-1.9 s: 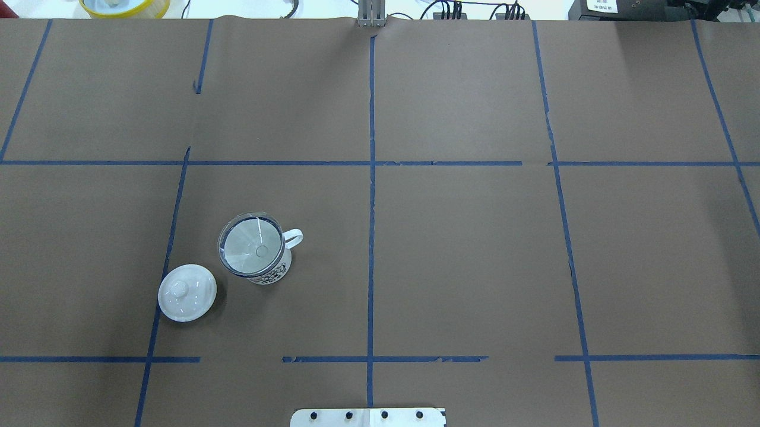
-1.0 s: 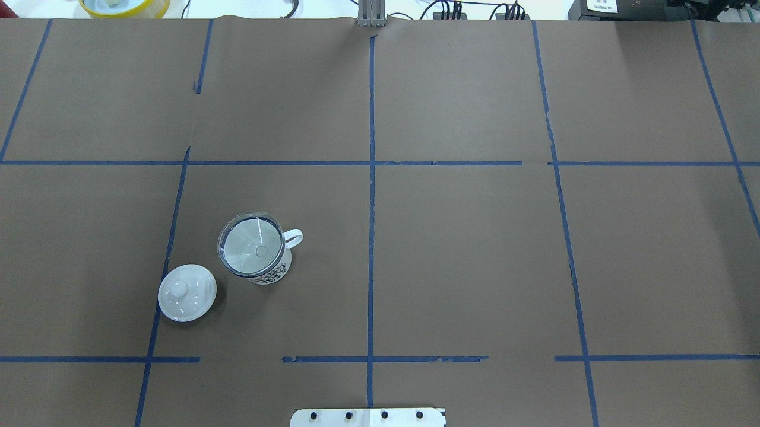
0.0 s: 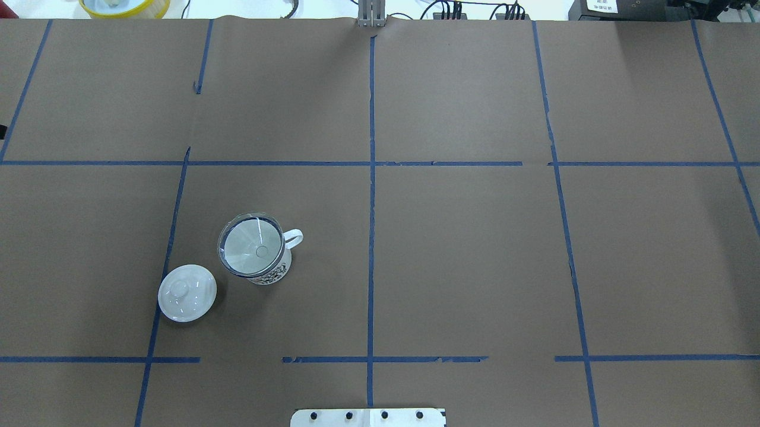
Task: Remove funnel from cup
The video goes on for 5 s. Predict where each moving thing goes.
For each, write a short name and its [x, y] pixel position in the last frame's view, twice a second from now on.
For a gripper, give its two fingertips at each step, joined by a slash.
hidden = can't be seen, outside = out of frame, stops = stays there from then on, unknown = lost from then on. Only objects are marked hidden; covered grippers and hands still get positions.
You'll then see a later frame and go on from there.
clear glass funnel: [252, 246] [252, 246] [252, 246] [252, 246] [252, 246] [252, 245] [242, 232] [226, 194] [232, 130] [242, 115] [248, 111]
robot's left gripper: outside [127, 156]/[170, 152] [226, 196]/[274, 187] [252, 230]/[298, 223] [271, 239]/[292, 236] [281, 239]/[287, 238] [277, 233]/[279, 232] [248, 169]/[250, 168] [247, 102]/[248, 100] [246, 84]/[246, 82] [245, 86]/[246, 84]

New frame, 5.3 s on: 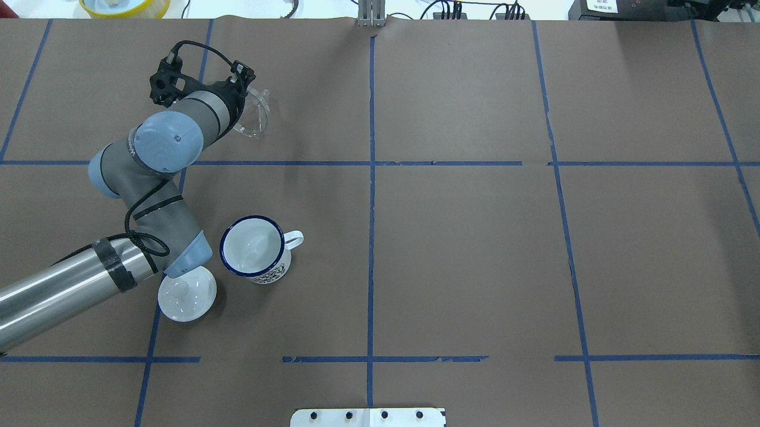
robot's left gripper: [243, 91]/[249, 78] [231, 103]/[253, 70] [178, 143]/[219, 123] [104, 202]/[155, 196] [119, 263]/[169, 261] [148, 283]/[192, 280] [165, 283]/[202, 280] [168, 290]/[205, 288] [166, 292]/[198, 290] [166, 293]/[196, 291] [173, 291]/[192, 290]

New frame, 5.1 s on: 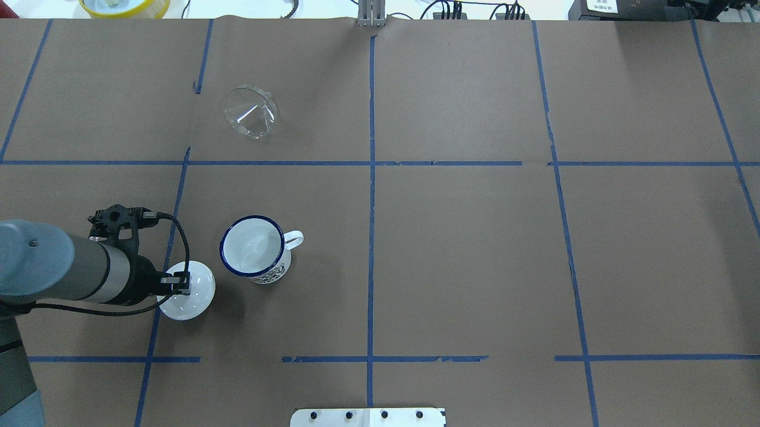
white lid with knob: [185, 291] [205, 274] [225, 257] [248, 250] stops
robot's left gripper: [169, 291]/[187, 289] [136, 278]/[155, 276] [192, 254]/[213, 252] [233, 249]/[254, 246] [237, 247]/[257, 244] stops

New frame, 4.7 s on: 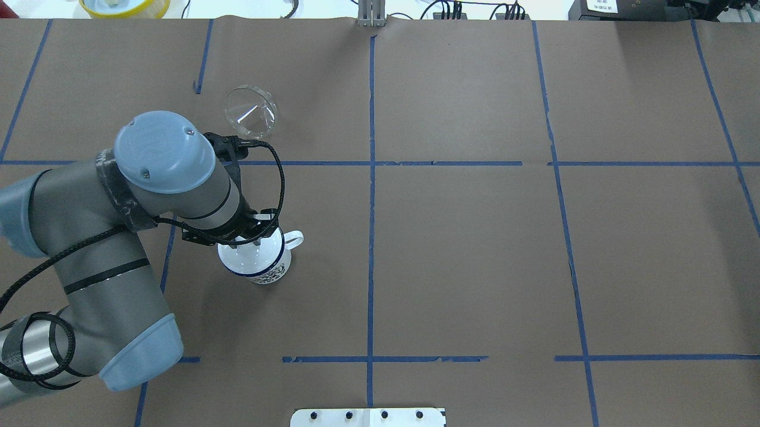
robot's left gripper: [236, 243]/[255, 240] [235, 242]/[255, 240] [234, 242]/[256, 239] [200, 226]/[253, 221] [59, 167]/[110, 177] outside outside outside outside outside outside

